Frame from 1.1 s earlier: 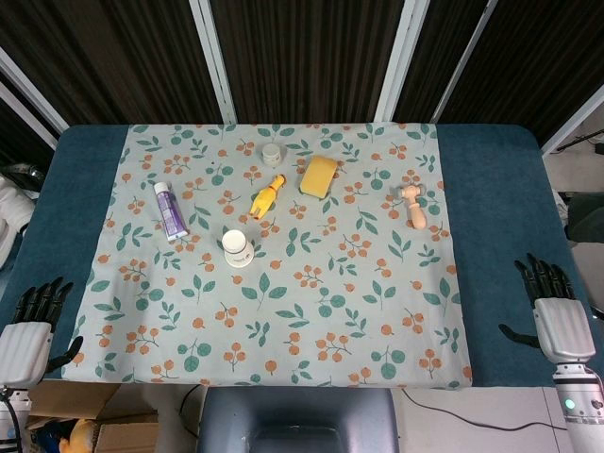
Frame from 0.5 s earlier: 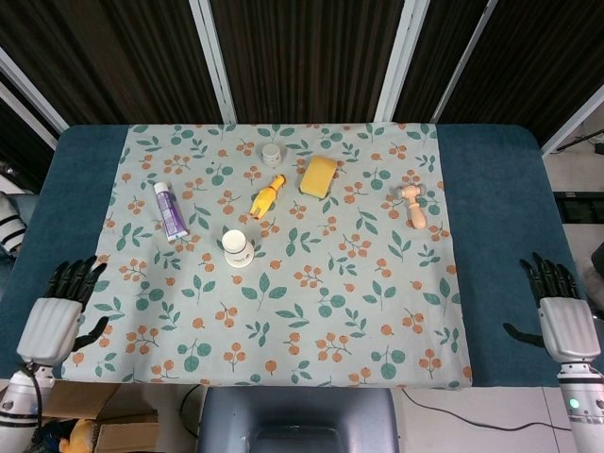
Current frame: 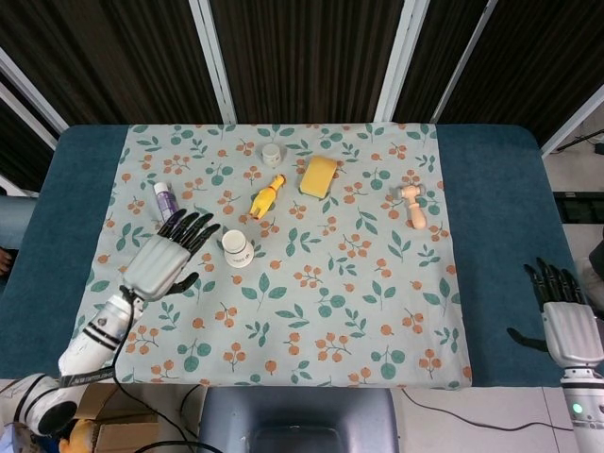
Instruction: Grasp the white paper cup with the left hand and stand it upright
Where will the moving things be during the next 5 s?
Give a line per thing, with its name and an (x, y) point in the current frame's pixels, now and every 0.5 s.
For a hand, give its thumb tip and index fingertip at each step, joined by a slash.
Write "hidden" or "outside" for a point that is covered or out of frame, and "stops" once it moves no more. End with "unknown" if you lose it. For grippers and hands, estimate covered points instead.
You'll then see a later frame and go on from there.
white paper cup: (238, 249) (238, 249) (238, 249) (238, 250) (244, 254) (262, 266) (256, 276) (260, 275) (264, 255) (267, 245) (266, 245)
left robot hand: (196, 275)/(218, 226) (218, 263)/(243, 221) (234, 263)/(256, 225) (238, 263)/(256, 229) (240, 264)/(253, 238) (251, 275)/(257, 248) (247, 289)/(253, 260) (247, 295)/(257, 257) (245, 292)/(260, 248) (260, 279)/(280, 237) (275, 275)/(288, 231)
right robot hand: (508, 329)/(526, 265) (508, 330)/(526, 266) (509, 330)/(528, 266) (512, 330)/(531, 266) (511, 330)/(530, 266) (504, 332)/(520, 267) (498, 333)/(511, 269) (500, 333)/(514, 269) (500, 334)/(514, 270) (503, 333)/(518, 270) (507, 332)/(524, 270)

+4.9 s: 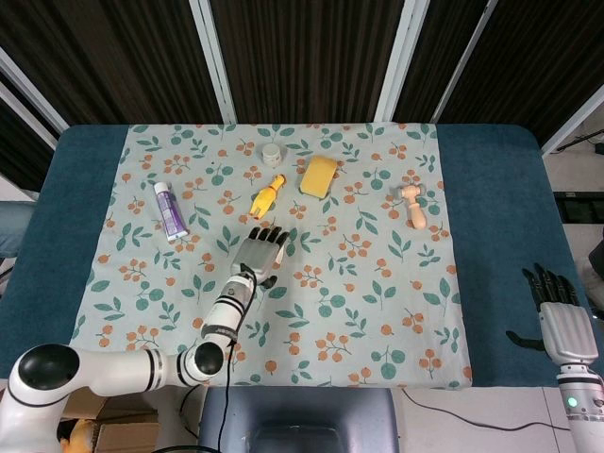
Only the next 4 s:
white paper cup: (266, 245) hidden (265, 246) (266, 247) (271, 248) (250, 256) (247, 261) stops
left robot hand: (276, 277)/(288, 233) (275, 267)/(288, 223) (270, 263)/(277, 226) (270, 263)/(277, 230) (275, 262)/(275, 231) (252, 270)/(248, 238) (248, 277)/(245, 239) (218, 279)/(211, 227) (127, 298)/(130, 250)

